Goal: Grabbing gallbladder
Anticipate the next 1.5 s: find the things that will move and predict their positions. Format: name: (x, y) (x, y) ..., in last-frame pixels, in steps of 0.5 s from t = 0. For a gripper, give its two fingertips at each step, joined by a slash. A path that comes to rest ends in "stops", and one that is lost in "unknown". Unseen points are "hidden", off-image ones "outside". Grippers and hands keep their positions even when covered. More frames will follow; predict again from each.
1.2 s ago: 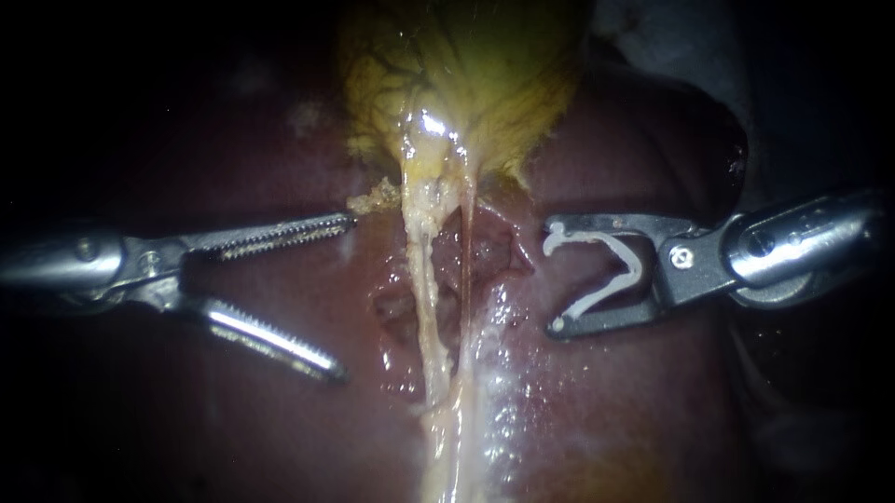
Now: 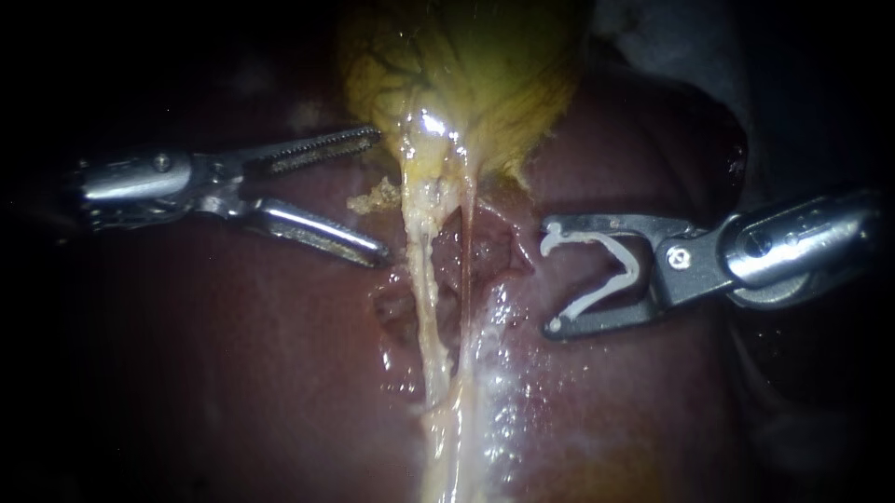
left gripper: (380, 134)/(387, 260) (403, 164)/(407, 241) (409, 193)/(409, 220) (401, 195)/(398, 213)

